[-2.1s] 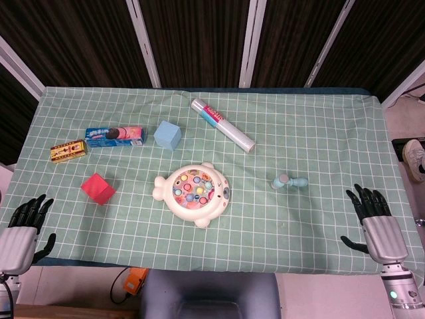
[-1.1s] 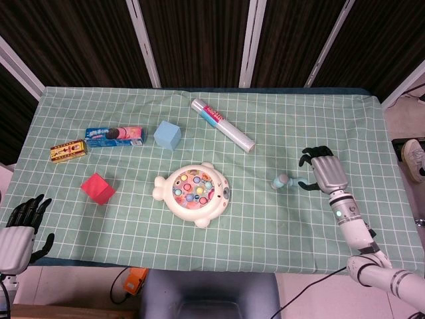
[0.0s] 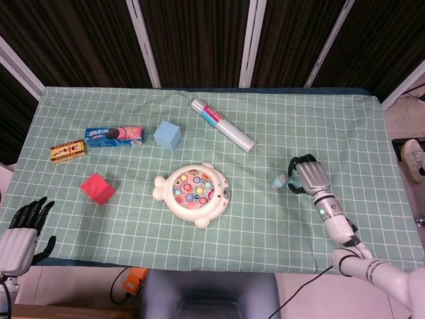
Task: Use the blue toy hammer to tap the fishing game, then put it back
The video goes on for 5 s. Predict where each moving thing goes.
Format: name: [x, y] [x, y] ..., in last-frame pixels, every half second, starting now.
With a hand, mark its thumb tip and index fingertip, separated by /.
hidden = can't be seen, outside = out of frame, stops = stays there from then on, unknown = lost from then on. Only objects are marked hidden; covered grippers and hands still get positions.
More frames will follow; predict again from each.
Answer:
blue toy hammer: [288, 181] [288, 181] [288, 181] [288, 181] [288, 181] [286, 181] [286, 181] [284, 180] [274, 175] [226, 176] [205, 182]
left robot hand: [54, 236]/[54, 201] [53, 237]/[53, 202] [54, 238]/[54, 203] [52, 237]/[52, 203] [52, 237]/[52, 203] [52, 237]/[52, 202] [52, 237]/[52, 202] [52, 237]/[52, 202] [52, 237]/[51, 202] [44, 237]/[41, 201] [42, 238]/[39, 202]
right robot hand: [289, 184]/[290, 175] [287, 185]/[287, 176] [285, 184]/[286, 175] [284, 184]/[286, 175] [284, 184]/[286, 175] [282, 185]/[285, 177] [282, 185]/[284, 177] [280, 184]/[282, 176] [270, 179]/[272, 170] [223, 181]/[221, 167] [198, 188]/[188, 177]

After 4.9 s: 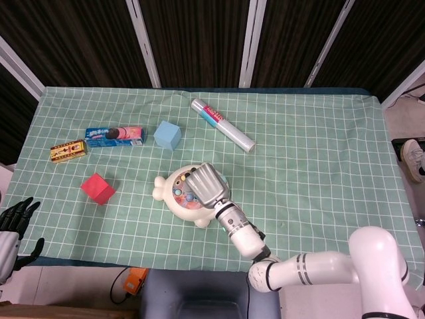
blue toy hammer: [205, 181] [203, 185] [204, 189] [204, 190] [206, 183] [211, 180] [216, 177] [219, 176] [224, 175] [253, 174] [280, 180]
left robot hand: [42, 239]/[39, 202] [43, 238]/[40, 202] [41, 238]/[38, 201] [41, 238]/[38, 201] [41, 239]/[37, 202] [41, 238]/[38, 201] [42, 238]/[39, 201] [43, 237]/[40, 201] [43, 237]/[40, 201] [47, 239]/[46, 203] [50, 238]/[49, 202]
right robot hand: [198, 188]/[188, 177] [198, 189]/[190, 178] [197, 192]/[189, 181] [197, 193]/[189, 182] [199, 188]/[192, 177] [204, 185]/[198, 174] [209, 182]/[203, 170] [212, 181]/[207, 169] [218, 179]/[214, 167] [248, 178]/[248, 167] [275, 184]/[276, 174]

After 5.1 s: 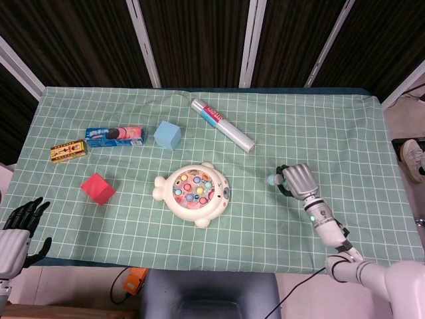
blue toy hammer: [284, 181] [283, 183] [282, 184] [284, 184] [286, 185] [288, 185] [289, 185] [289, 185] [289, 184] [292, 183] [293, 179]
right robot hand: [279, 185]/[280, 175] [280, 189]/[279, 177] [278, 189]/[279, 178] [280, 188]/[283, 179] [283, 189]/[285, 180] [286, 190]/[288, 181] [287, 190]/[290, 182] [288, 190]/[292, 183] [288, 189]/[293, 182] [293, 189]/[296, 179] [294, 185]/[297, 173]

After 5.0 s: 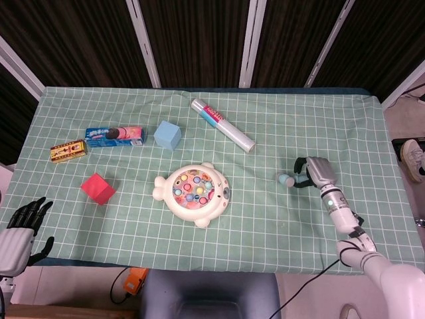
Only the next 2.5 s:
blue toy hammer: [293, 179] [294, 177] [298, 175] [299, 174] stops
right robot hand: [294, 185]/[297, 173] [295, 180]/[300, 169] [299, 177]/[304, 167] [301, 174]/[306, 164] [302, 172]/[307, 162] [304, 171]/[309, 161]

